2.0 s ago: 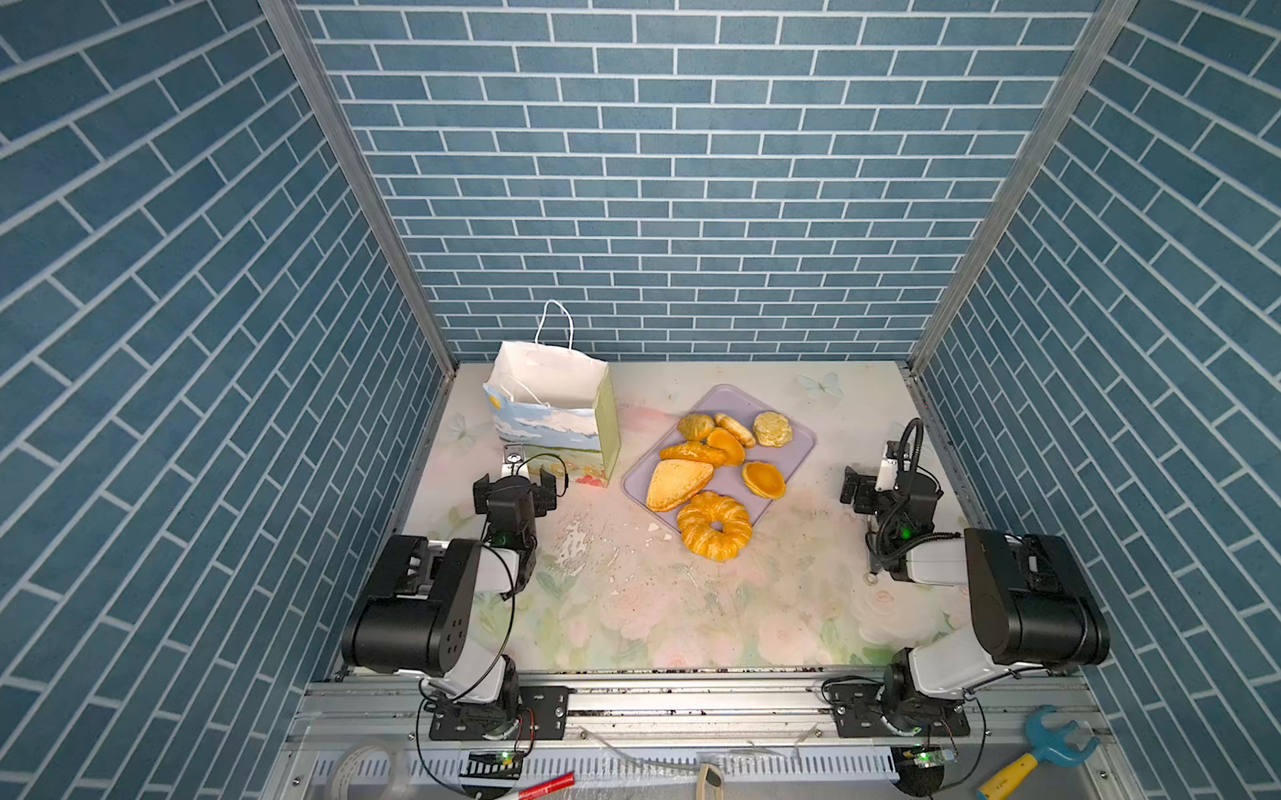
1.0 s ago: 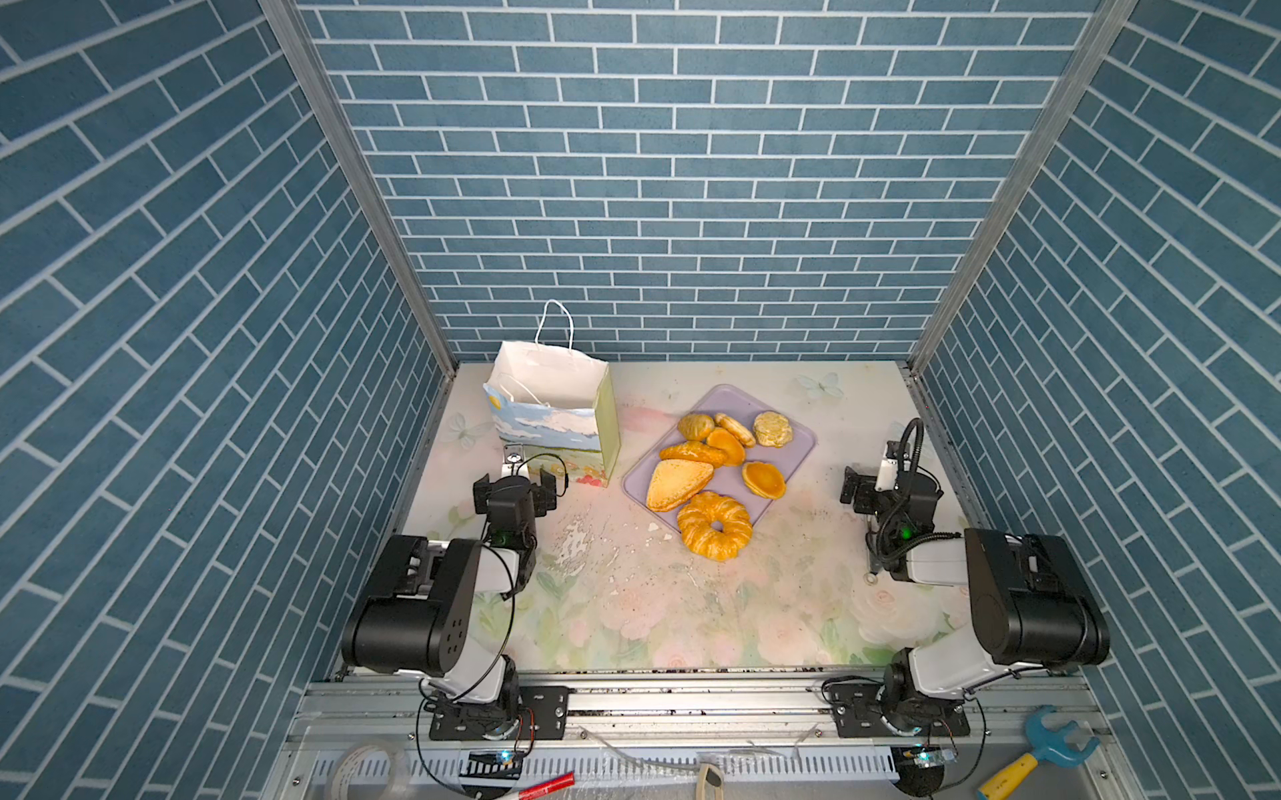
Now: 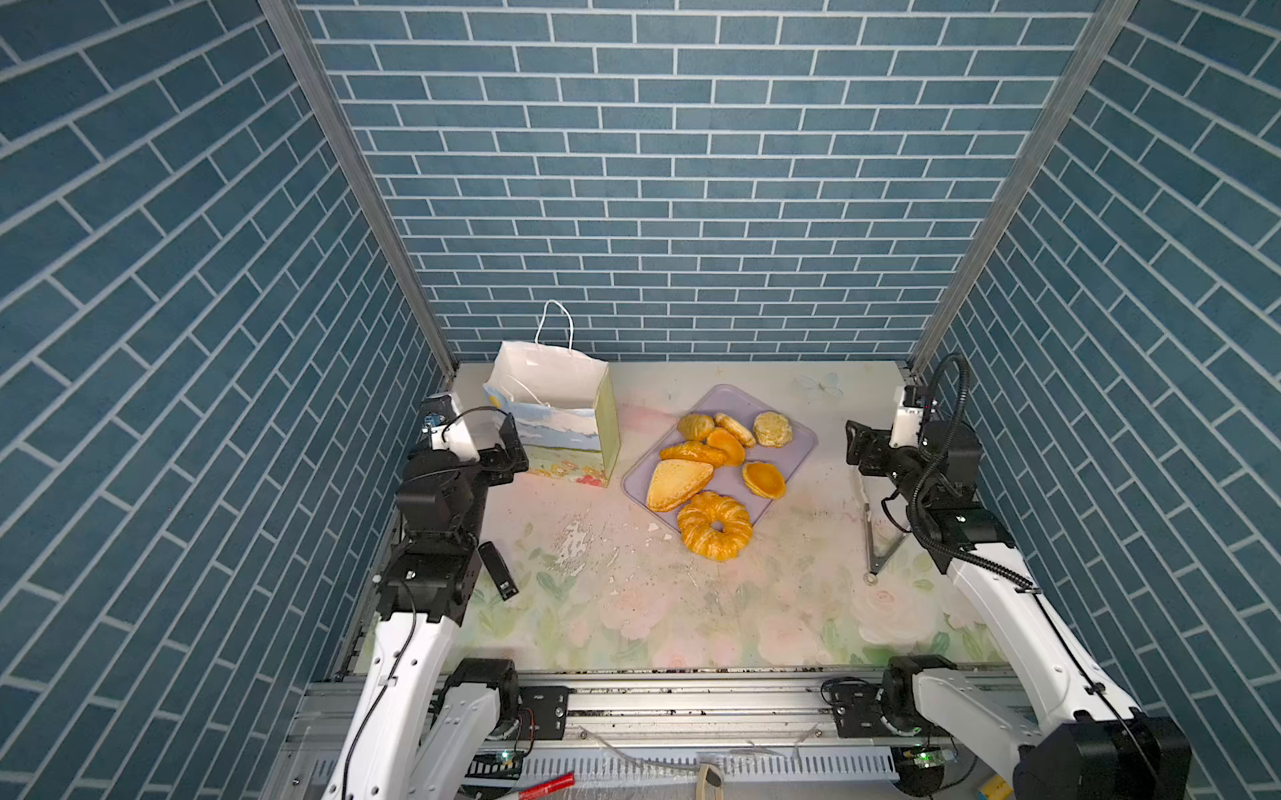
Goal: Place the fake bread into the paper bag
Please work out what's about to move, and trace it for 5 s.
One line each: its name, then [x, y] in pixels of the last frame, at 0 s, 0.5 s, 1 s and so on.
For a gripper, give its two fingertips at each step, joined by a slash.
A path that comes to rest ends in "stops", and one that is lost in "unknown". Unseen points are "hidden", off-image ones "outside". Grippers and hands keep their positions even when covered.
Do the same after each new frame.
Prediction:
paper bag: [554, 410] [554, 410] [554, 410] [559, 421] [560, 437] [556, 463] [559, 488] [579, 466] [577, 472] [576, 479] [583, 481]
robot's left gripper: [451, 427]/[510, 417] [506, 394]/[546, 380] [543, 392]/[550, 389] [545, 410]/[545, 410] [548, 422]/[548, 422] [549, 419]/[549, 419] [539, 402]/[539, 402] [552, 401]/[552, 401] [554, 398]/[554, 398] [562, 401]/[562, 401] [568, 404]/[568, 404]
robot's right gripper: [848, 424]/[889, 427] [792, 418]/[827, 417] [773, 418]/[803, 416] [757, 424]/[786, 421] [741, 416]/[771, 410] [725, 419]/[755, 411] [718, 416]/[748, 407] [701, 407]/[730, 397] [642, 402]/[668, 390] [635, 394]/[665, 387] [630, 376]/[654, 373]

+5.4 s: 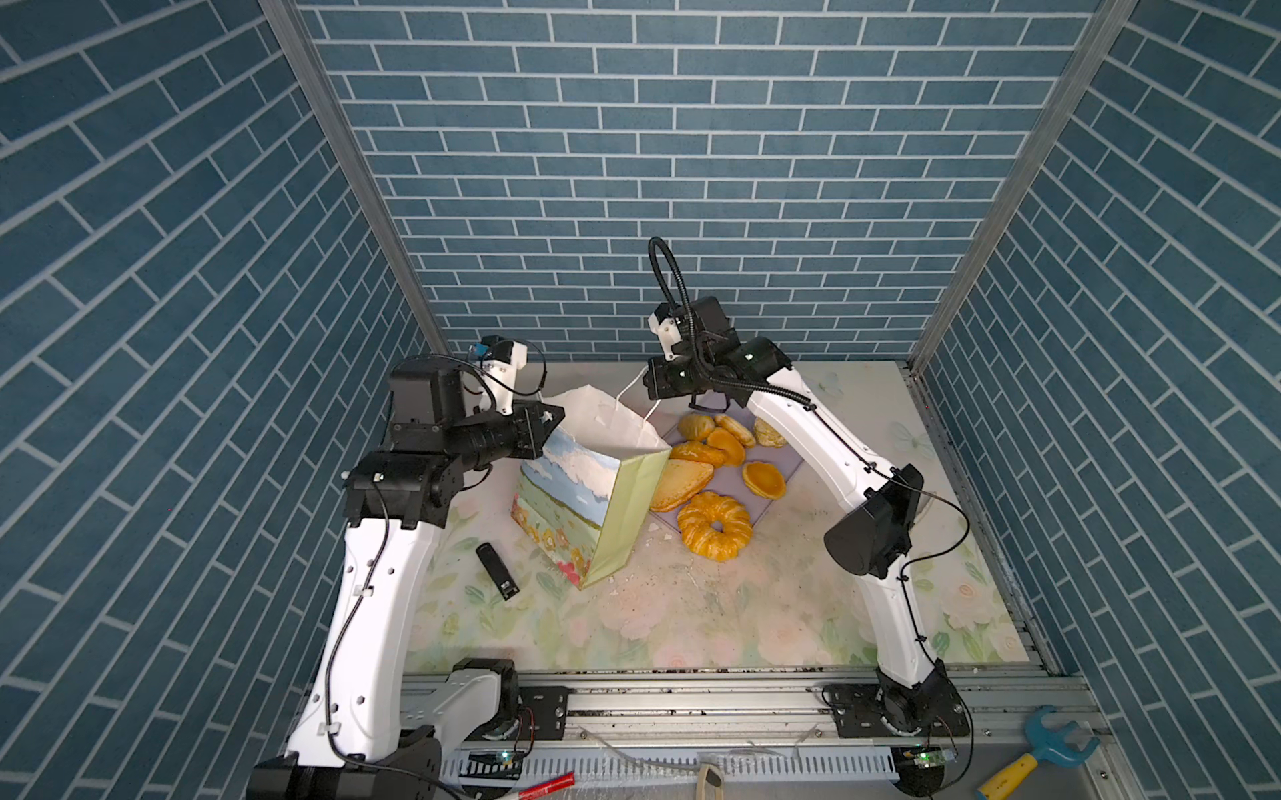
robot's left gripper: [563, 412]/[563, 412] [537, 408]/[537, 408] [512, 429]/[540, 426] [476, 449]/[518, 440] [474, 455]/[510, 448] [481, 448]/[509, 443] [483, 448]/[509, 443] [480, 447]/[509, 442] [486, 448]/[518, 441] stops
robot's right gripper: [643, 381]/[643, 381] [643, 386]/[644, 386] [630, 389]/[631, 389] [624, 391]/[626, 391] [607, 375]/[627, 373] [626, 366]/[659, 357] [745, 370]/[781, 369] [831, 459]/[871, 466] [864, 512]/[908, 527] [870, 534]/[918, 558] [865, 539]/[903, 558]

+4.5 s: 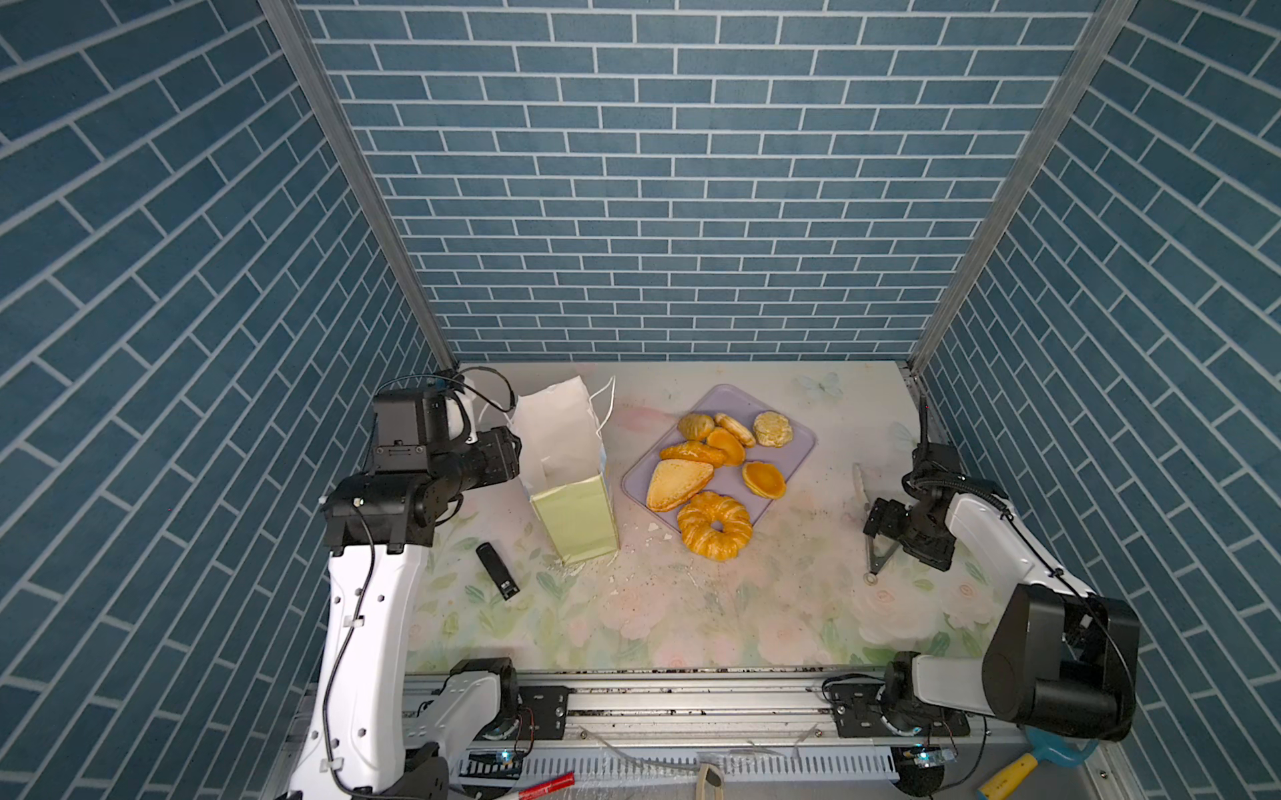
metal tongs with white tips: [885, 524] [883, 522] [858, 518] [845, 515] [842, 514] [841, 514] [841, 512] [851, 506] [864, 490] [854, 470] [820, 458]
robot's right gripper: [870, 534]/[918, 558] [865, 539]/[903, 558] [851, 539]/[873, 547] [835, 538]/[859, 544] [833, 535]/[863, 542] [831, 537]/[865, 546] [830, 535]/[860, 543] [843, 528]/[865, 534] [862, 502]/[886, 507] [868, 491]/[894, 495] [826, 477]/[850, 476]

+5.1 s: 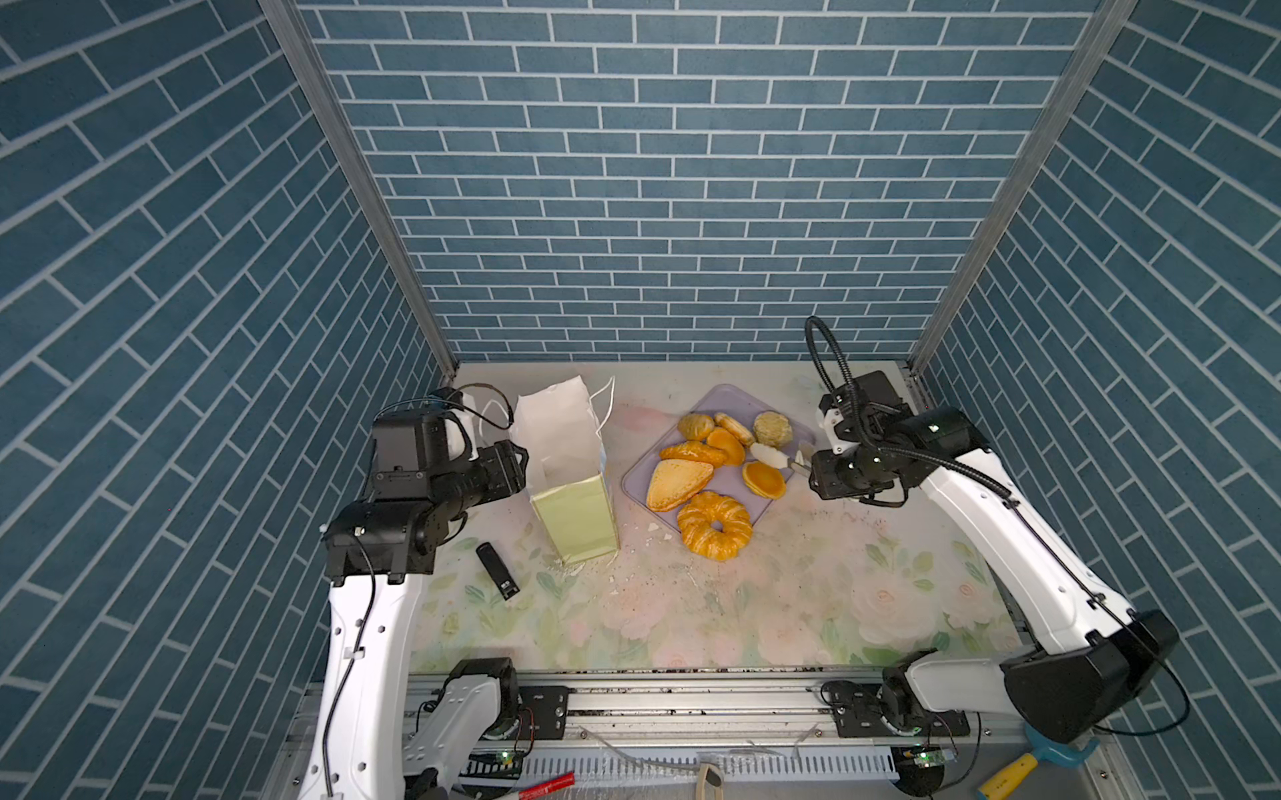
metal tongs with white tips: [805, 464] [788, 472] [779, 472] [782, 453] [785, 434] [735, 408] [640, 410] [604, 397] [597, 395] [594, 422] [596, 458]
small oval orange bread: [763, 478] [763, 478] [762, 473] [759, 448] [756, 422] [700, 396] [599, 402] [560, 385] [553, 382] [558, 417] [574, 466]
robot's left gripper: [492, 463]/[526, 454] [488, 468]/[524, 458] [488, 469]/[523, 459] [490, 470]/[525, 459] [489, 471]/[524, 460] [493, 474]/[527, 461] [494, 480]/[528, 466] [485, 481]/[520, 466] stops
robot's right gripper: [813, 484]/[837, 481] [793, 490]/[815, 482] [788, 491]/[804, 484] [794, 491]/[808, 485] [806, 475]/[820, 469] [748, 404]/[761, 396] [652, 416]/[662, 403] [635, 423]/[644, 409] [635, 414]/[645, 398] [619, 447]/[626, 433] [622, 465]/[636, 438]

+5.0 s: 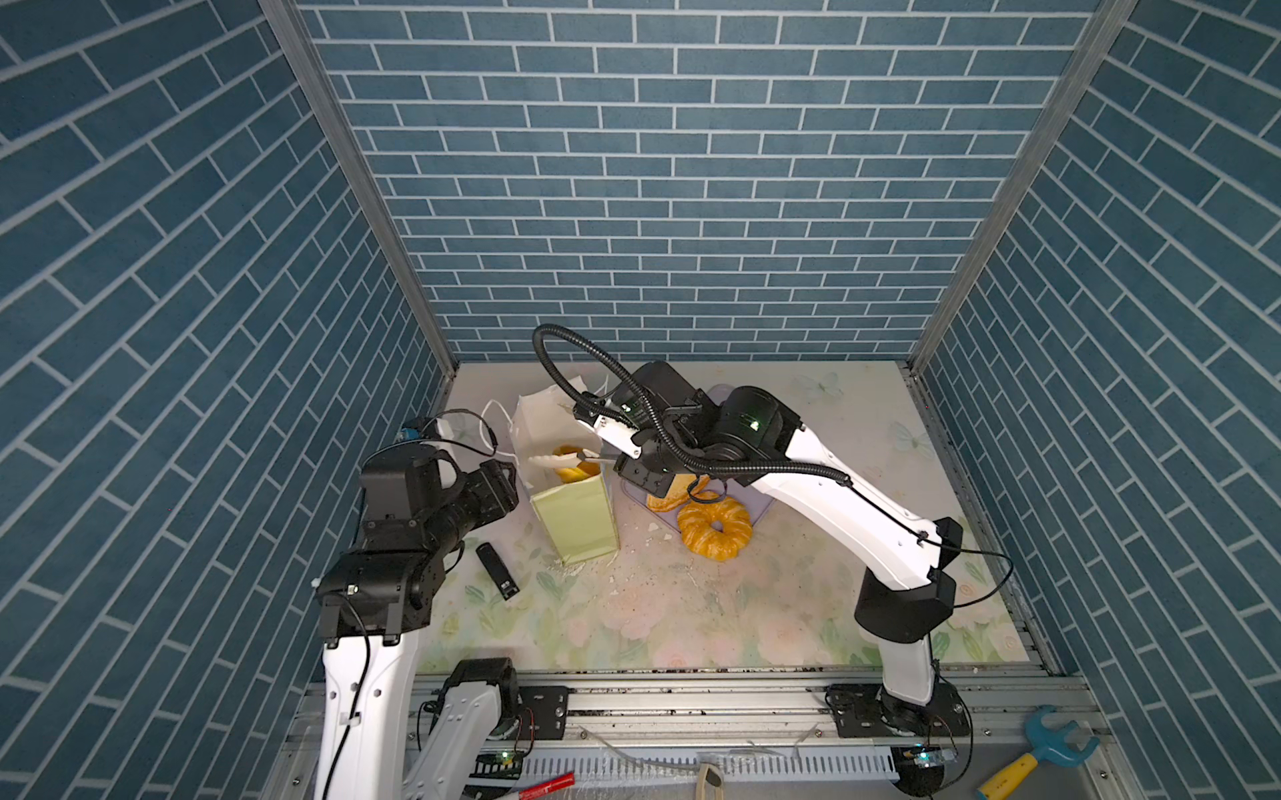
metal tongs with white tips: [596, 458] [609, 417] [650, 362] [735, 340] [796, 377] [809, 404] [799, 418] [793, 420] [785, 427] [785, 434] [789, 437]
robot's left gripper: [477, 482]/[513, 467] [482, 478]/[518, 463] [480, 462]/[516, 446] [478, 442]/[515, 428] stops
robot's right gripper: [622, 465]/[636, 438] [620, 446]/[640, 414] [669, 392]/[696, 367] [752, 358]/[782, 343] [799, 400]/[830, 394] [812, 422]/[842, 420] [802, 433]/[828, 432] [795, 435]/[819, 434] [783, 440]/[803, 433] [782, 450]/[801, 442] [791, 455]/[803, 448]

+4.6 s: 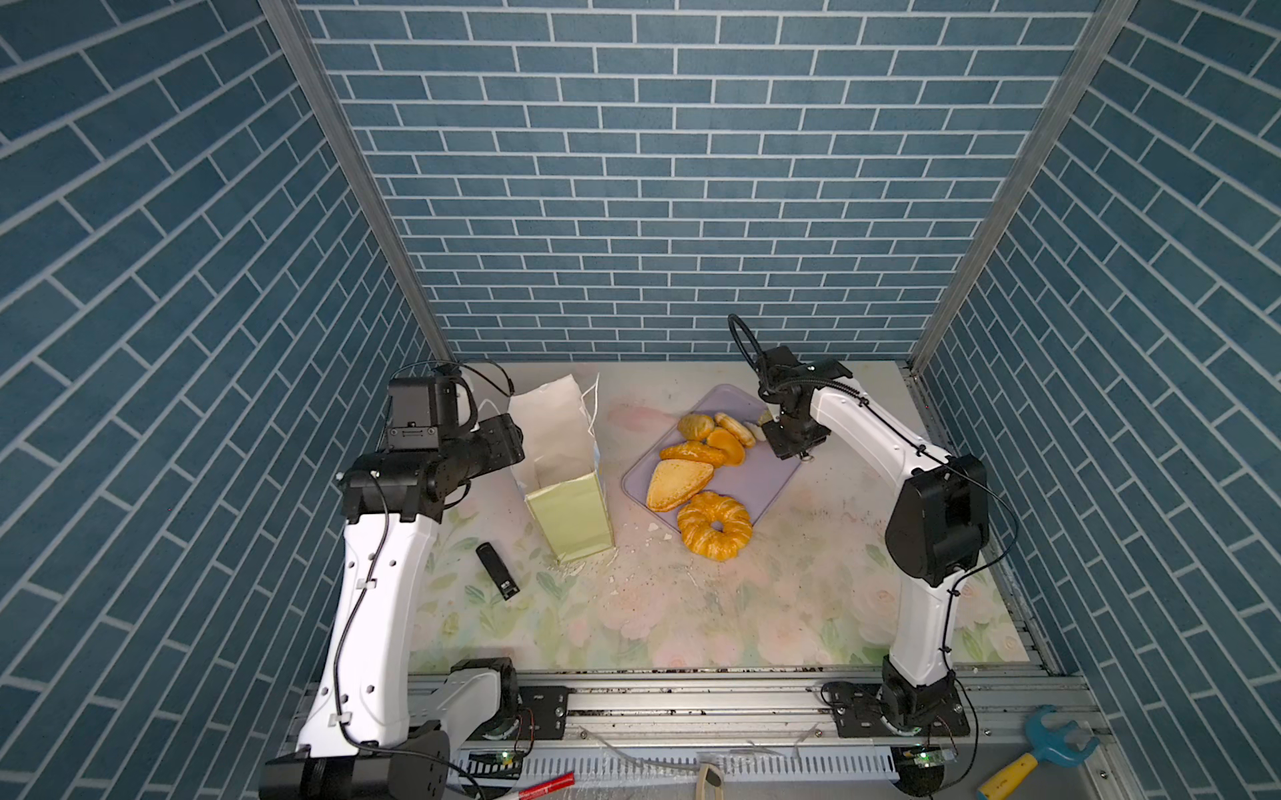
metal tongs with white tips: [785, 436] [790, 437] [795, 438] [783, 443] [760, 451] [743, 430] [709, 384] [654, 354] [617, 412] [606, 448] [606, 448]
round crumb-topped bun: [773, 426] [772, 424] [771, 423] [752, 426] [721, 434] [699, 410] [658, 359] [588, 322] [553, 397] hidden hidden
robot's right gripper: [784, 453]/[802, 444] [790, 454]/[802, 447] [791, 447]/[803, 442] [799, 453]/[812, 451] [764, 479]/[775, 478] [751, 462]/[762, 461] [724, 390]/[734, 390] [664, 382]/[673, 380] [628, 442]/[637, 440] [629, 477]/[638, 475] [627, 469]/[646, 465]

